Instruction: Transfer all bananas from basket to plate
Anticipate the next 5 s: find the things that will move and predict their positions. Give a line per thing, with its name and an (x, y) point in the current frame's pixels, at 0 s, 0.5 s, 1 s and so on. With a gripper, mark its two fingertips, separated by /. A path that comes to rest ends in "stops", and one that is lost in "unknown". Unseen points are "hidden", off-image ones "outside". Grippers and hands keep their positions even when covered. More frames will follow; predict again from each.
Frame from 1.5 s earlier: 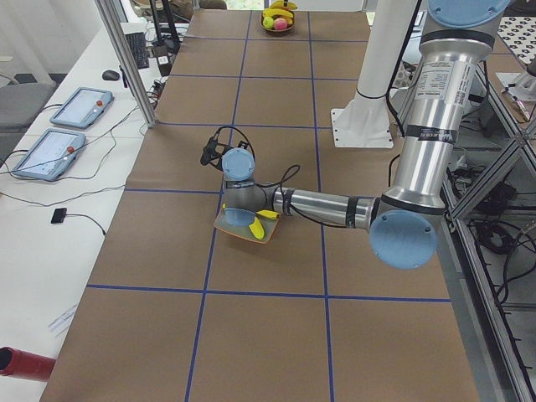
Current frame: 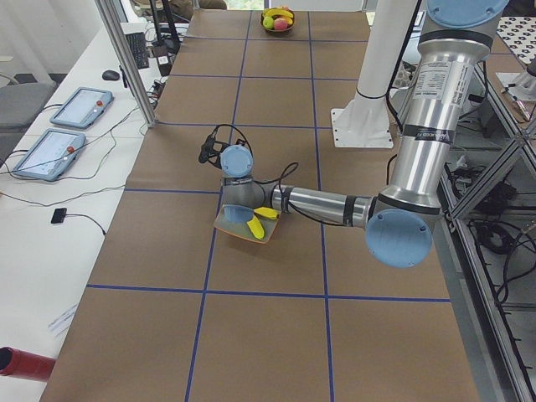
yellow banana: hidden hidden hidden (248, 5) (244, 15) (243, 26) (258, 41) (266, 49) (270, 52) (273, 55) (274, 57)
robot's left gripper: (228, 174)/(238, 151) (217, 147)/(224, 124) (232, 109)/(235, 85) (243, 87)/(242, 63) (248, 80)/(246, 56) (253, 73)/(247, 50) (253, 72)/(246, 49) (255, 69)/(247, 47) (262, 65)/(254, 43) (266, 63)/(260, 45) (265, 61)/(261, 49)
robot's right gripper: outside outside outside (235, 1)/(238, 3) (234, 15)/(237, 20) (247, 25)/(249, 31) (261, 40)/(262, 47) (273, 51)/(274, 58) (277, 55)/(277, 62) (277, 55)/(278, 62) (280, 47)/(279, 60)

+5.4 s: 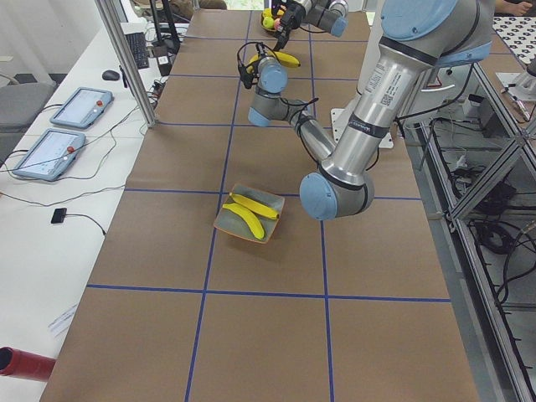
yellow banana: (275, 59) (269, 95) (263, 127) (257, 155) (254, 178) (251, 200) (250, 208) stops
robot's left gripper: (264, 64)/(261, 53) (260, 94)/(258, 83) (250, 134)/(251, 123) (247, 170)/(250, 160) (247, 194)/(250, 184) (246, 200)/(252, 185) (245, 196)/(253, 175) (239, 179)/(248, 158) (239, 175)/(248, 154) stops
robot's right gripper: (275, 39)/(274, 54) (247, 40)/(251, 46) (238, 37)/(244, 35) (239, 27)/(243, 21) (241, 21)/(243, 13) (241, 19)/(243, 11) (242, 15)/(244, 8) (251, 7)/outside (265, 5)/outside (273, 13)/(271, 7) (277, 16)/(275, 10)

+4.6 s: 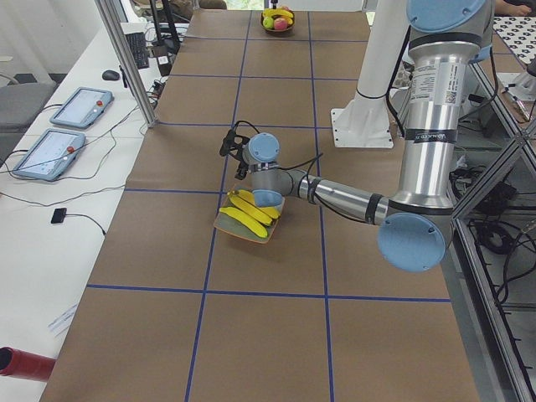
yellow banana: (279, 13) (279, 13) (279, 13) (279, 14) (276, 12) (272, 8) (268, 4) (261, 2) (250, 2) (242, 8) (235, 19)
robot's left gripper: (239, 172)/(248, 151) (239, 171)/(248, 150) (239, 171)/(248, 150) (239, 171)/(248, 150) (239, 172)/(248, 150) (239, 172)/(248, 151) (239, 172)/(248, 150) (237, 166)/(246, 144) (232, 134)/(237, 111) (244, 93)/(246, 70) (258, 69)/(259, 46)
robot's right gripper: (275, 14)/(273, 9) (277, 16)/(275, 11) (277, 18)/(275, 13) (277, 18)/(275, 13) (275, 18)/(273, 15) (271, 16)/(269, 12) (268, 8)/(266, 4) outside (247, 1)/outside (234, 6)/(237, 6) (234, 18)/(236, 20)

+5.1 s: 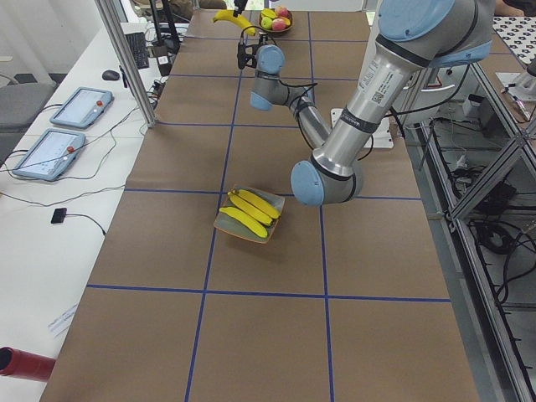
yellow banana: (234, 20) (243, 30) (250, 39) (253, 40) (253, 48) (253, 67) (251, 104) (249, 142) (253, 166) (259, 178) (265, 186)
robot's left gripper: (260, 68)/(261, 44) (269, 66)/(270, 43) (274, 65)/(275, 42) (275, 65)/(276, 42) (275, 60)/(276, 50) (274, 68)/(276, 59) (273, 107)/(275, 98) (271, 153)/(275, 144) (277, 188)/(281, 180) (285, 207)/(291, 199) (288, 206)/(293, 199)
robot's right gripper: (235, 20)/(237, 22) (246, 25)/(247, 30) (255, 39)/(256, 45) (259, 42)/(259, 47) (260, 42)/(260, 48) (256, 34)/(256, 45) (239, 36)/(243, 41) (239, 37)/(243, 33) (245, 30)/(246, 23) (248, 24)/(247, 17) (248, 23)/(247, 15)

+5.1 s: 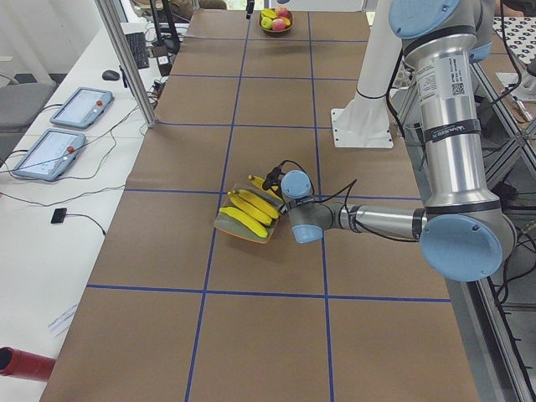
yellow banana: (250, 209) (248, 208) (243, 207) (237, 206) (235, 206) (234, 206) (234, 206) (234, 206) hidden hidden (234, 206)
yellow banana: (266, 188) (264, 195) (259, 198) (254, 198) stops
yellow banana: (245, 220) (242, 218) (235, 217) (227, 215) (225, 216) (224, 216) (224, 216) (224, 216) hidden hidden (224, 216)
yellow banana: (259, 203) (256, 203) (252, 203) (246, 203) stops
square grey plate: (249, 214) (248, 213) (244, 212) (239, 210) stops
robot's left gripper: (288, 206)/(294, 198) (285, 214)/(291, 206) (281, 217)/(288, 208) (267, 218)/(280, 199) (245, 220)/(259, 200) (234, 228)/(248, 206) (211, 236)/(229, 216) (205, 258)/(222, 234) (219, 280)/(232, 252) (221, 288)/(233, 259) (228, 297)/(241, 267)
robot's right gripper: (248, 23)/(247, 15) (247, 22)/(247, 15) (247, 22)/(246, 15) (247, 22)/(246, 15) (247, 22)/(247, 14) (248, 20)/(248, 13) (254, 18)/(253, 11) (259, 18)/(259, 12) (265, 18)/(265, 12) (272, 14)/(272, 7) (274, 13)/(275, 6)

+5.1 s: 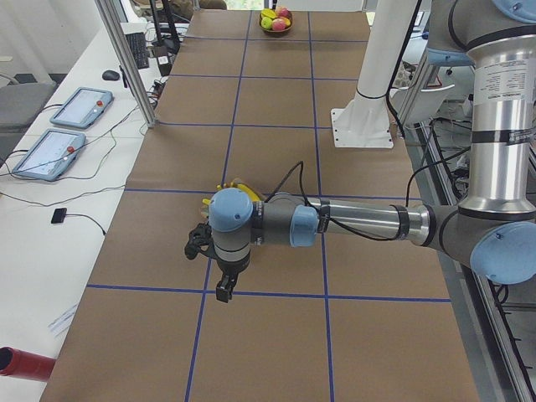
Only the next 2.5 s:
robot's left gripper: (229, 298)/(242, 269) (240, 308)/(253, 278) (245, 312)/(257, 282) (247, 312)/(259, 282) (257, 315)/(268, 285) (264, 318)/(274, 287)

